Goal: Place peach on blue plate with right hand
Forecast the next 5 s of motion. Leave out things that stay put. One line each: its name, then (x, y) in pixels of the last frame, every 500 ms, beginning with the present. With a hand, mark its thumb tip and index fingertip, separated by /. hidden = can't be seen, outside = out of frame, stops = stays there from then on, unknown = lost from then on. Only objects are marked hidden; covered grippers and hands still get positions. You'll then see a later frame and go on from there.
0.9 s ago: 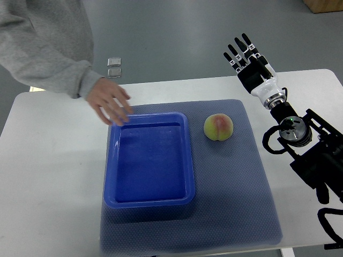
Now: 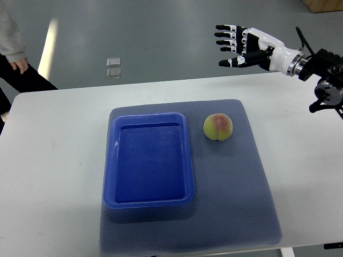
yellow-red peach: (218, 127) (218, 127) (218, 127) (218, 127) (217, 120) (211, 87) (205, 54) (178, 97) (151, 139) (139, 157) (139, 158)
right robot hand: (220, 64)/(217, 27) (222, 89)/(213, 56) (224, 114)/(209, 84) (224, 135)/(206, 109) (218, 134)/(202, 112) (212, 101)/(194, 78) (205, 69)/(186, 44) (181, 110)/(161, 86) (157, 152)/(135, 128) (162, 125)/(144, 92) (212, 74)/(201, 40)

